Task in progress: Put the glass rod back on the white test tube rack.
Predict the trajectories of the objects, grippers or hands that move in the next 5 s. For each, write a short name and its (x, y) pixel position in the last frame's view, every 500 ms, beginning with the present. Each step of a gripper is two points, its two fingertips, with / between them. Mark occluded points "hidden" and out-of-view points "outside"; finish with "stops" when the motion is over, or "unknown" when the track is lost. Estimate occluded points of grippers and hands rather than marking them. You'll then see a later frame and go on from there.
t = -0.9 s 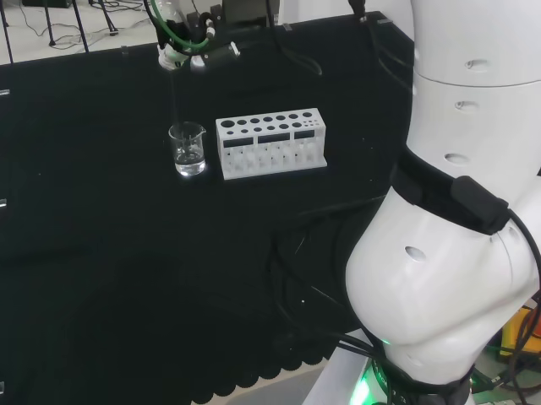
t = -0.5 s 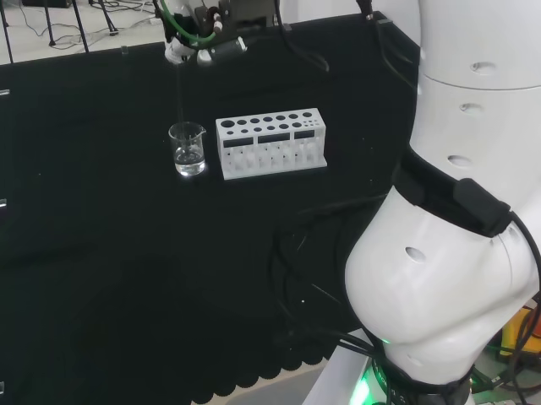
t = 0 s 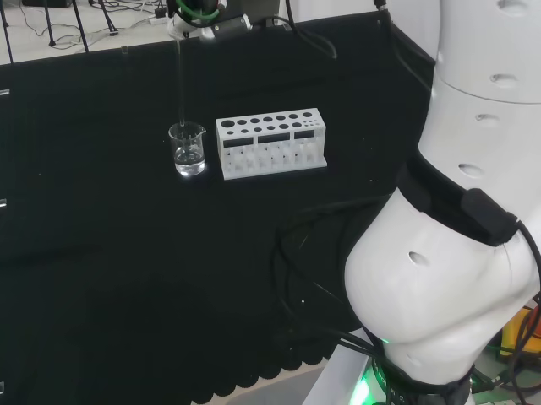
clear glass rod: (180, 78) (199, 64) (266, 49) (309, 45) (245, 58) (216, 64) (217, 71) (221, 74) (224, 76) (227, 83) (225, 98)
robot gripper: (180, 36)/(176, 31) (198, 21)/(194, 16) (269, 6)/(265, 3) (314, 4)/(309, 0) (247, 16)/(243, 11) (216, 21)/(212, 16) (218, 27)/(213, 22) (222, 31)/(217, 26) (225, 33)/(220, 28) (227, 41)/(222, 36) (226, 60)/(221, 54)

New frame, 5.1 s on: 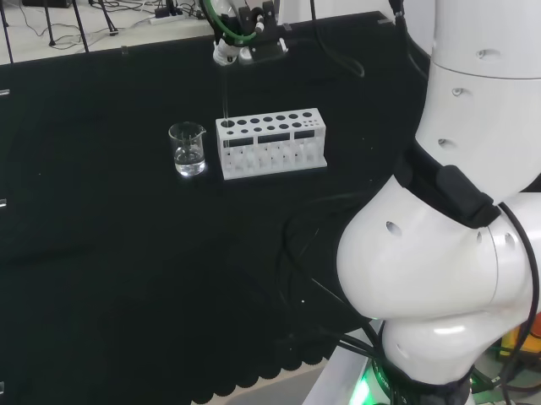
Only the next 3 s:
clear glass rod: (225, 101) (224, 106) (226, 106) (229, 105) (231, 105) (233, 105) (236, 105)
robot gripper: (226, 63)/(221, 57) (224, 69)/(220, 63) (231, 69)/(222, 58) (237, 70)/(224, 53) (243, 69)/(226, 47) (245, 63)/(227, 40) (249, 60)/(231, 37)

